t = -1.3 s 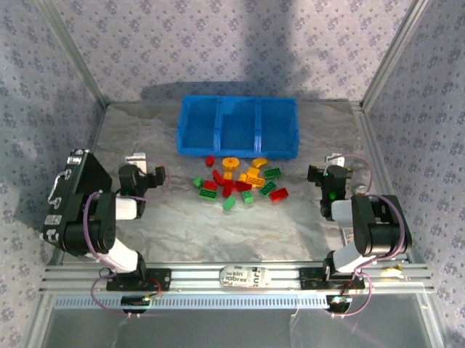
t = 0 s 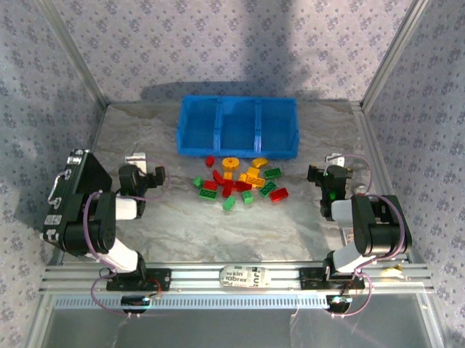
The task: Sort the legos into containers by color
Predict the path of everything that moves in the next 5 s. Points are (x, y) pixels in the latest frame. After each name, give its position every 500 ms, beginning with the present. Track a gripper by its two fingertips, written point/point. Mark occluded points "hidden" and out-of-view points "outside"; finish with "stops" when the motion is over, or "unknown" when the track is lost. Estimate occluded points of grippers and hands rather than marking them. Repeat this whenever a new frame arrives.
long dark green brick: (208, 194) (208, 194) (208, 194) (208, 194) hidden hidden hidden hidden hidden hidden (198, 132)
robot's left gripper: (134, 168)/(158, 167) (128, 157)/(154, 153) (143, 159)/(170, 155) (187, 189)/(210, 192) (192, 198)/(212, 201) (199, 194)/(219, 198) (201, 195)/(217, 198) (200, 192)/(215, 195) (193, 178)/(209, 180) (180, 161)/(195, 160) (178, 124)/(202, 121)
robot's right gripper: (317, 166)/(342, 169) (314, 162)/(341, 164) (312, 148)/(337, 158) (289, 176)/(313, 178) (282, 180)/(305, 181) (281, 179)/(304, 180) (281, 178)/(304, 180) (282, 178)/(304, 180) (282, 178)/(304, 181) (280, 179)/(302, 181) (275, 183)/(297, 184)

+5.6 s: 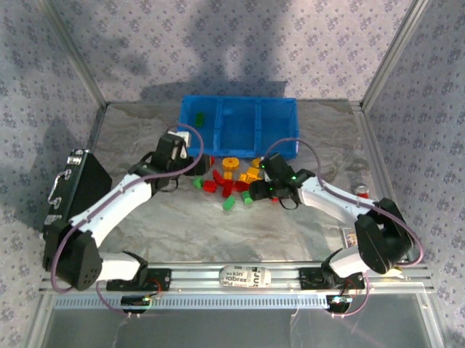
square green brick: (247, 196) (247, 196) (247, 198) hidden hidden hidden (236, 138) (236, 138) (236, 138) (236, 138) hidden
robot's left gripper: (180, 160)/(205, 160) (172, 188)/(197, 188) (170, 189)/(195, 188) (170, 189)/(194, 188) (170, 189)/(194, 189) (178, 193)/(200, 195) (198, 190)/(214, 192) (201, 186)/(216, 187) (204, 184)/(217, 186) (210, 182)/(219, 183) (227, 146)/(236, 148)
robot's right gripper: (254, 191)/(273, 188) (239, 195)/(251, 192) (242, 196)/(253, 193) (244, 197)/(252, 195) (241, 144)/(249, 143) (238, 142)/(257, 139) (252, 157)/(271, 155) (269, 174)/(287, 173) (272, 176)/(290, 177) (277, 177)/(295, 178) (289, 182)/(306, 185)

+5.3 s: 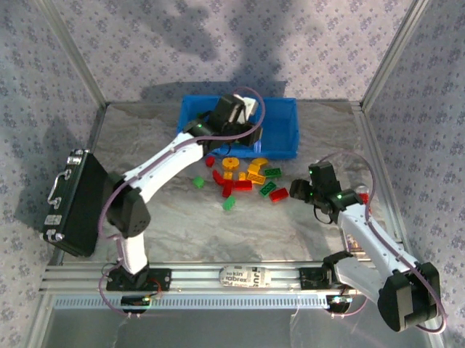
robot's left gripper: (248, 130)/(257, 132) (274, 119)/(286, 123) (254, 131)/(275, 141) (252, 149)/(266, 162) (196, 181)/(216, 191) (184, 200)/(206, 205) (184, 196)/(206, 201) (183, 195)/(205, 200) (182, 195)/(205, 200) (176, 190)/(199, 193) (174, 192)/(197, 195)
robot's right gripper: (295, 188)/(312, 192) (296, 191)/(312, 195) (294, 190)/(310, 194) (293, 190)/(310, 195) (285, 194)/(304, 198) (268, 189)/(293, 190) (270, 197)/(293, 194) (270, 199)/(290, 196) (272, 199)/(289, 196) (278, 166)/(293, 165) (275, 132)/(289, 132)

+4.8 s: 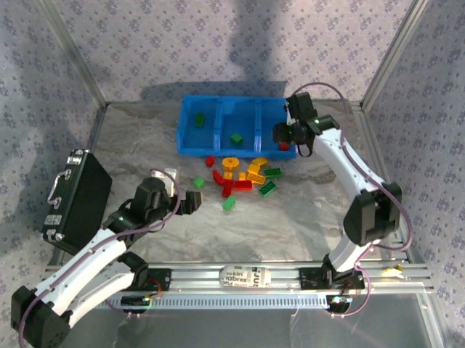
square green brick: (236, 138) (236, 138) (237, 138) (238, 139) (240, 139) hidden hidden hidden (203, 134) (196, 129) (195, 128)
robot's left gripper: (175, 191)/(198, 194) (173, 193)/(196, 196) (171, 185)/(193, 184) (168, 185)/(190, 182) (166, 187)/(188, 184) (165, 188)/(186, 185) (164, 188)/(185, 184) (163, 186)/(184, 183) (162, 186)/(183, 184) (172, 192)/(192, 189) (184, 196)/(204, 196)
robot's right gripper: (279, 135)/(294, 135) (274, 130)/(289, 130) (263, 122)/(284, 120) (232, 133)/(245, 128) (233, 139)/(245, 134) (234, 143)/(246, 138) (238, 137)/(245, 133) (199, 118)/(207, 114) (199, 131)/(219, 122) (247, 154)/(263, 149) (248, 167)/(264, 164)

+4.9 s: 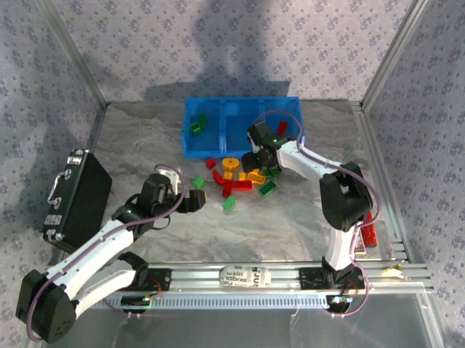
square yellow brick: (254, 170) (254, 170) hidden hidden hidden (232, 129) stops
bright green brick: (229, 203) (229, 203) (229, 203) (229, 203) (229, 203) (229, 203) hidden hidden hidden hidden (208, 138)
robot's left gripper: (183, 195)/(203, 195) (184, 196)/(205, 196) (184, 196)/(205, 195) (184, 195)/(205, 194) (184, 194)/(205, 194) (184, 191)/(205, 191) (213, 191)/(230, 197) (222, 204)/(235, 210) (226, 206)/(232, 208) (212, 171)/(217, 173) (188, 135)/(207, 135)
robot's right gripper: (248, 166)/(265, 162) (246, 167)/(263, 165) (246, 169)/(261, 169) (248, 169)/(258, 168) (242, 144)/(253, 143) (236, 139)/(260, 137) (268, 158)/(290, 159) (282, 169)/(304, 173) (283, 169)/(303, 173) (286, 167)/(306, 171) (280, 177)/(300, 180)

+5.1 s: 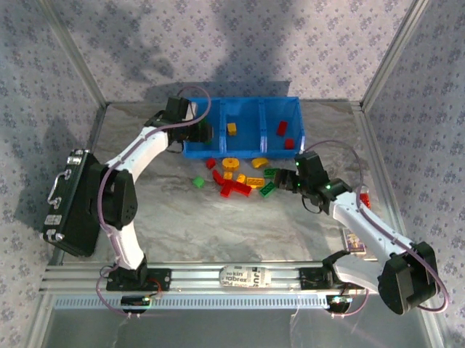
bright green brick: (208, 138) (211, 122) stops
robot's left gripper: (186, 134)/(208, 134) (183, 165)/(205, 166) (180, 192)/(201, 191) (175, 195)/(196, 194) (174, 195)/(195, 194) (174, 195)/(195, 194) (175, 196)/(195, 195) (175, 197)/(196, 196) (174, 195)/(195, 194) (174, 195)/(195, 194) (181, 200)/(202, 201)
robot's right gripper: (279, 178)/(299, 181) (276, 186)/(296, 187) (244, 188)/(260, 181) (233, 197)/(248, 189) (236, 197)/(251, 189) (238, 196)/(255, 186) (239, 197)/(257, 189) (235, 194)/(254, 189) (238, 193)/(254, 189) (267, 157)/(284, 157) (276, 126)/(295, 127)

